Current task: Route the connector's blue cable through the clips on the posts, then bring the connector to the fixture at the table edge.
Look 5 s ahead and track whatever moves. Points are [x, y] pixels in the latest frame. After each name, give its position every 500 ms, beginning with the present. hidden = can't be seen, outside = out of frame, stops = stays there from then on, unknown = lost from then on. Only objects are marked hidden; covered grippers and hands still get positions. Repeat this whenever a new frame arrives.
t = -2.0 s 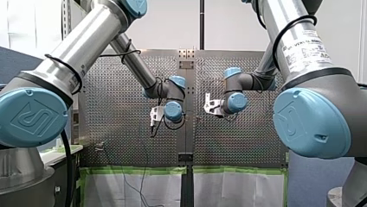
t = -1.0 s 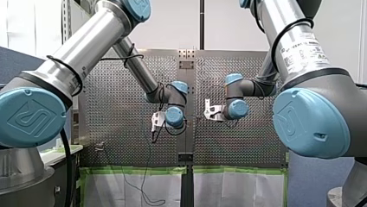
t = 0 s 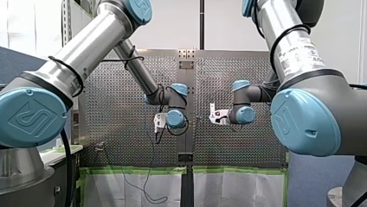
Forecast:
robot's right gripper: [221, 118] [228, 118] stops

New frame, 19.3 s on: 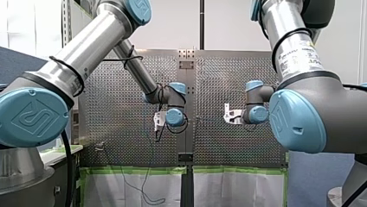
robot's left gripper: [181, 120] [181, 120] [182, 130] [187, 128] [189, 113] [189, 115] [187, 122] [189, 119] [188, 124] [188, 119] [187, 117]
robot's right gripper: [236, 119] [237, 120] [226, 132] [225, 141] [226, 127] [230, 122] [236, 120] [237, 116] [237, 116] [239, 116] [242, 116]

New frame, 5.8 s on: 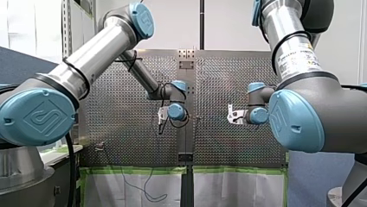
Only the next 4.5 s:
thin blue cable with connector: [156, 139] [156, 139] [155, 139] [155, 138] [155, 136] [155, 133] [154, 130] [153, 127] [152, 124] [152, 122]
robot's left gripper: [184, 116] [189, 117] [192, 120] [195, 120] [199, 118] [202, 108] [191, 98] [179, 91] [169, 91] [156, 91]
robot's right gripper: [241, 118] [241, 118] [241, 119] [241, 119] [242, 119] [253, 108] [261, 93] [274, 92] [279, 87] [276, 86]

